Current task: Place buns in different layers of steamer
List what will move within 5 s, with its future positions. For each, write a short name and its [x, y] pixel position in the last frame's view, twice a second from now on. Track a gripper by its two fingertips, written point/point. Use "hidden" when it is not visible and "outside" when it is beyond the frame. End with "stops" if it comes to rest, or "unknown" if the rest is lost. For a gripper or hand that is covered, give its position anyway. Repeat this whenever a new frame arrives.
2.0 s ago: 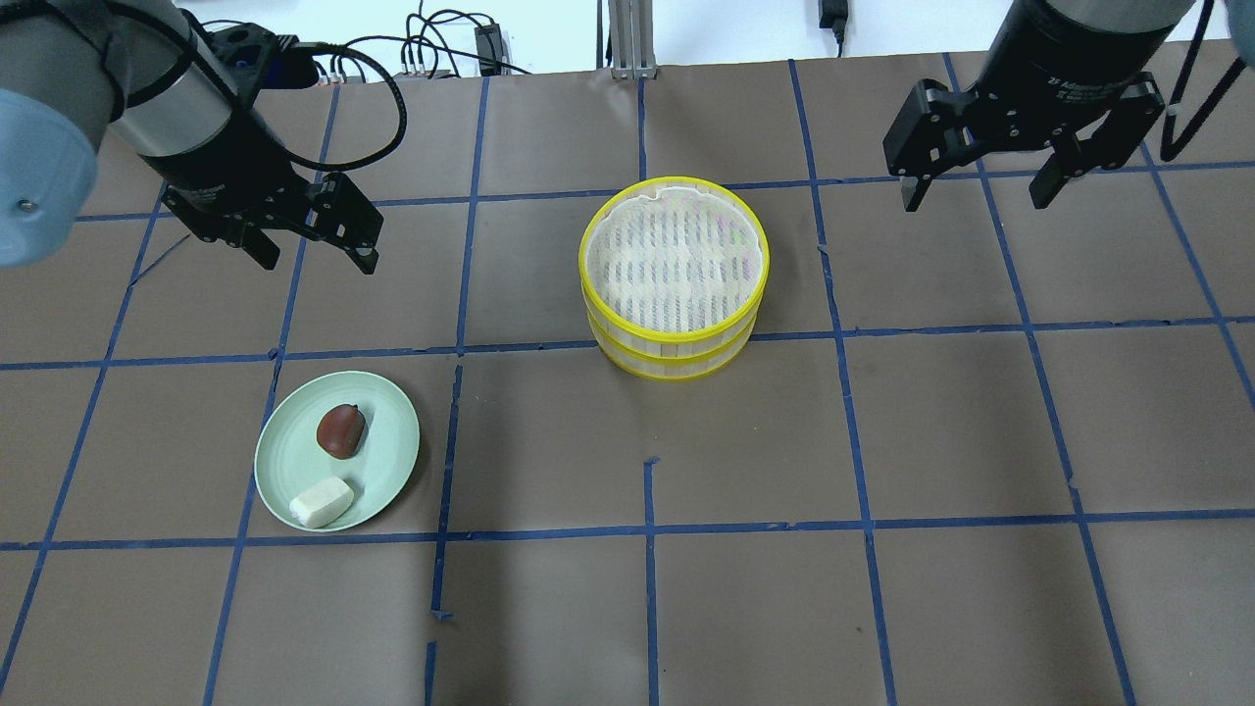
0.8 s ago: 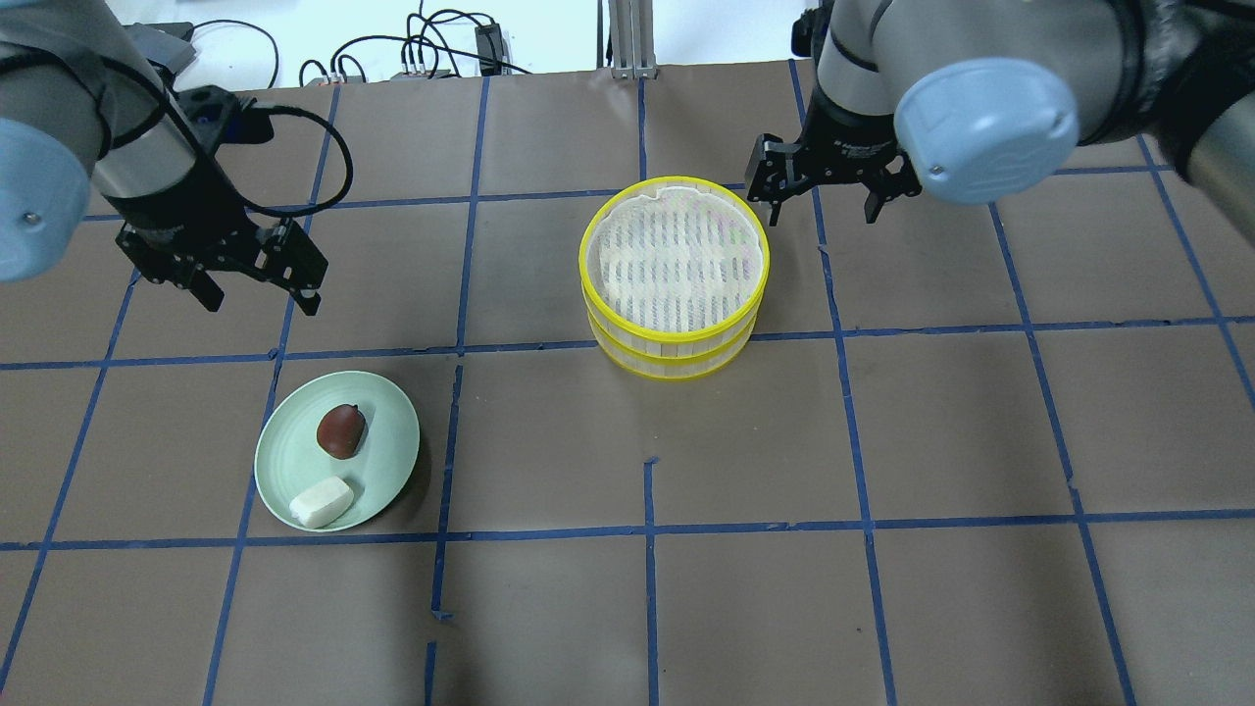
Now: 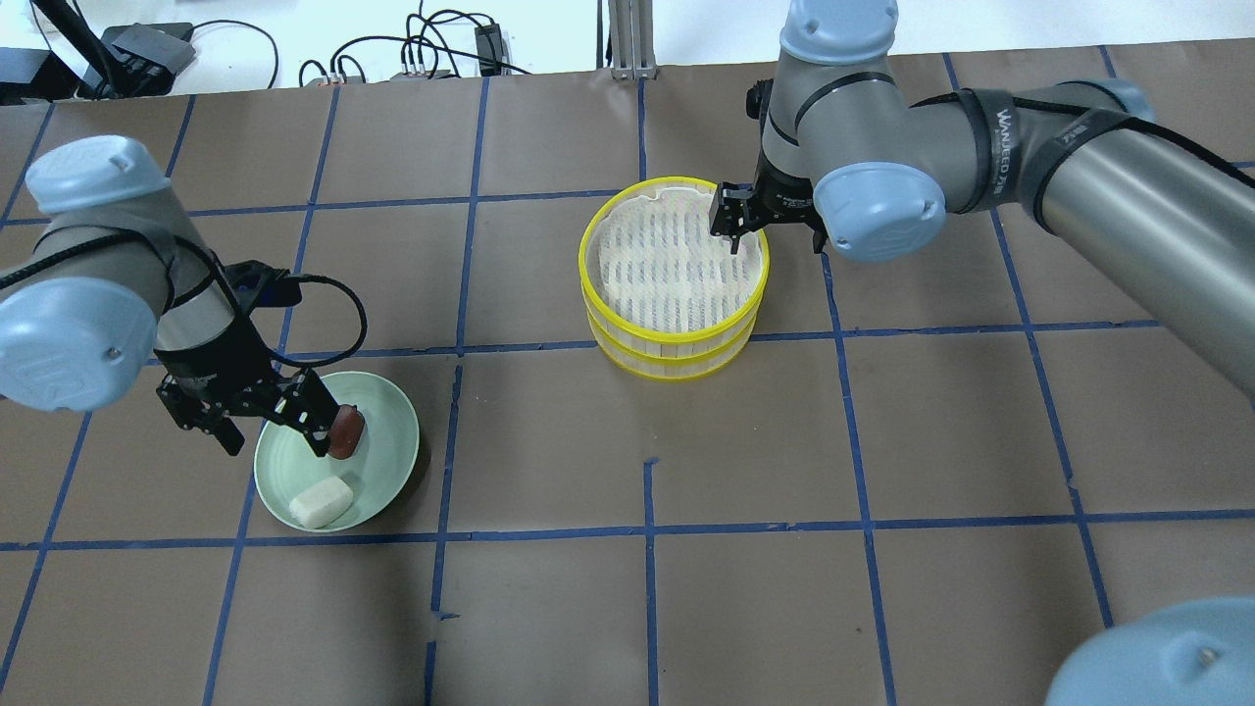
yellow-rimmed steamer tier: [673, 269] [673, 269] [683, 255] [695, 239] [784, 216] [915, 205] [992, 211] [1011, 215] stops
white bun: [322, 502] [322, 502] [322, 502] [322, 502] [322, 502] [323, 502] [328, 496] [336, 459] [388, 356] [493, 278] [593, 243]
robot's left gripper: [245, 494]/[322, 492] [258, 512]/[331, 507] [266, 500]/[337, 493] [284, 502]/[346, 491] [295, 502]/[349, 493] [305, 503]/[342, 497] [322, 500]/[325, 499] [315, 471]/[318, 470] [342, 362]/[345, 362] [504, 263]/[507, 262] [616, 248]/[618, 247]
robot's right gripper: [734, 251]/[808, 251] [739, 261]/[783, 262] [762, 263]/[770, 263] [776, 243]/[784, 243] [894, 213]/[903, 214] [1038, 204]/[1046, 205] [1097, 204]/[1105, 204] [1109, 208]/[1118, 208] [1105, 214]/[1114, 214] stops

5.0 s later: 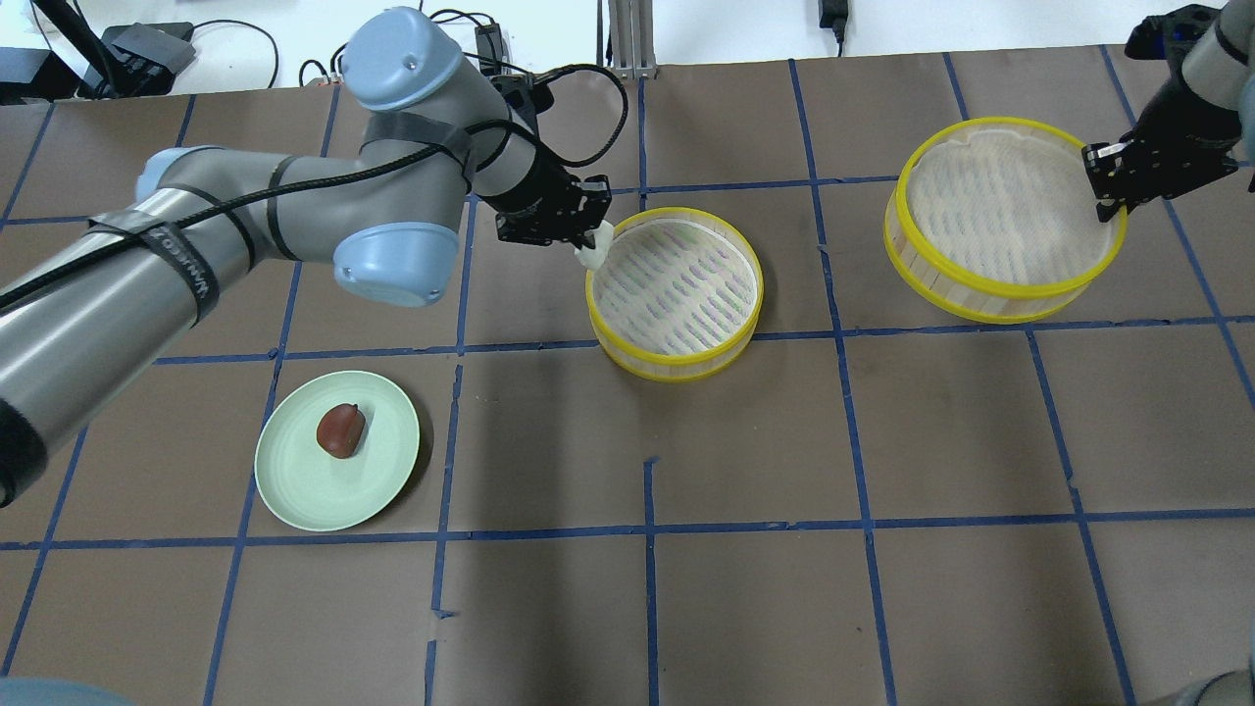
yellow-rimmed steamer tier: [1004, 220] [1001, 224] [974, 221] [788, 208] [715, 229] [686, 248] [677, 258] stops
white bun: [594, 243] [656, 301] [659, 294] [661, 296] [661, 296] hidden hidden hidden hidden hidden hidden
brown bun: [341, 429] [341, 429] [341, 429] [341, 429] [341, 429] [341, 429] [341, 429] [341, 429] [340, 432] [334, 418] [326, 393]
robot's left gripper: [617, 249]/[620, 248] [626, 263]/[665, 248] [473, 224]/[541, 205] [299, 280]/[369, 265] [278, 414]/[351, 404] [283, 423]/[353, 419] [293, 416]/[359, 414] [293, 416]/[361, 411] [305, 426]/[365, 418] [334, 429]/[355, 425] [324, 370]/[338, 368]
robot's right gripper: [1102, 215]/[1110, 215] [1098, 219]/[1106, 219] [1039, 202]/[1047, 202] [870, 221]/[878, 223] [786, 255]/[793, 257] [766, 268]/[773, 269] [764, 270]/[771, 272] stops

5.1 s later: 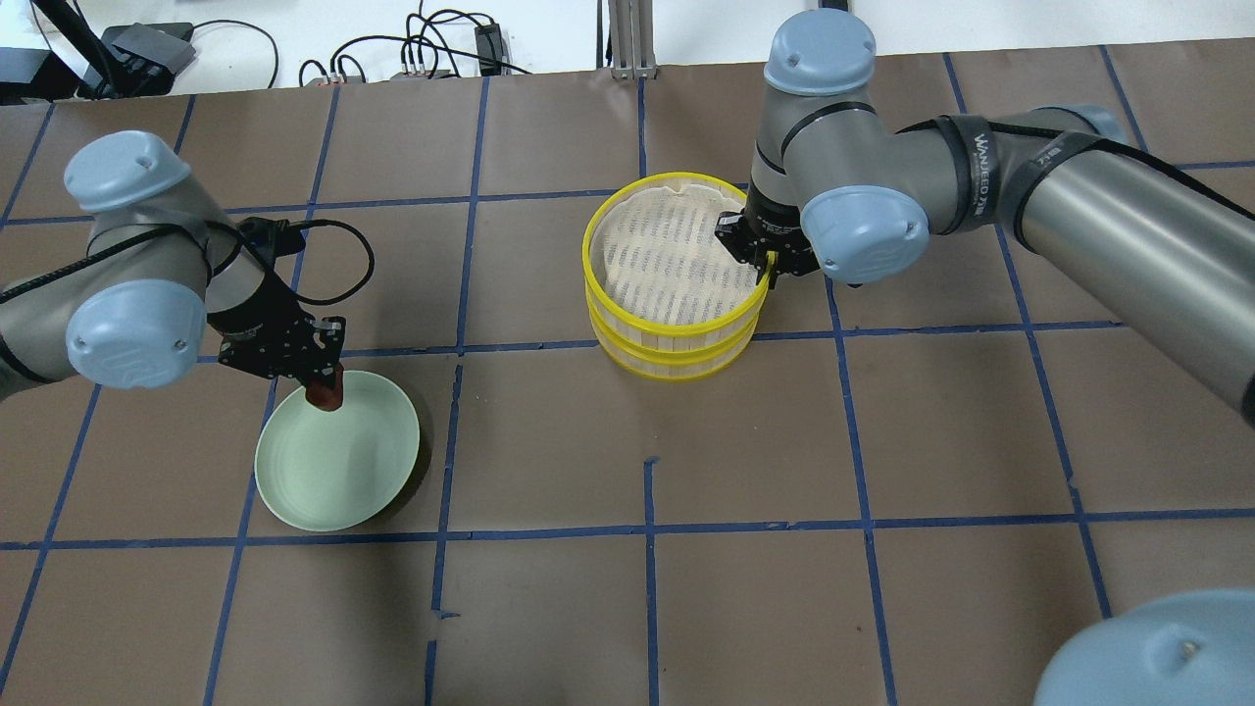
brown bun: [324, 386] [401, 297] [437, 263] [393, 274] [401, 267] [479, 243] [579, 230] [610, 229] [620, 230] [630, 232] [633, 235]
robot's left gripper: [343, 343]/[358, 340] [444, 254]/[458, 250] [407, 264]/[422, 261] [383, 265]/[398, 262] [380, 267]/[395, 264] [464, 238]/[478, 234] [566, 225]/[580, 220] [626, 210]/[640, 203] [615, 215]/[663, 190] [530, 203]/[603, 171] [356, 232]/[441, 220]
robot's right gripper: [762, 279]/[770, 281] [762, 279]/[770, 281] [752, 277]/[780, 284] [755, 261]/[790, 269] [853, 193]/[913, 202] [890, 198]/[968, 207] [868, 204]/[972, 211] [888, 208]/[996, 204] stops

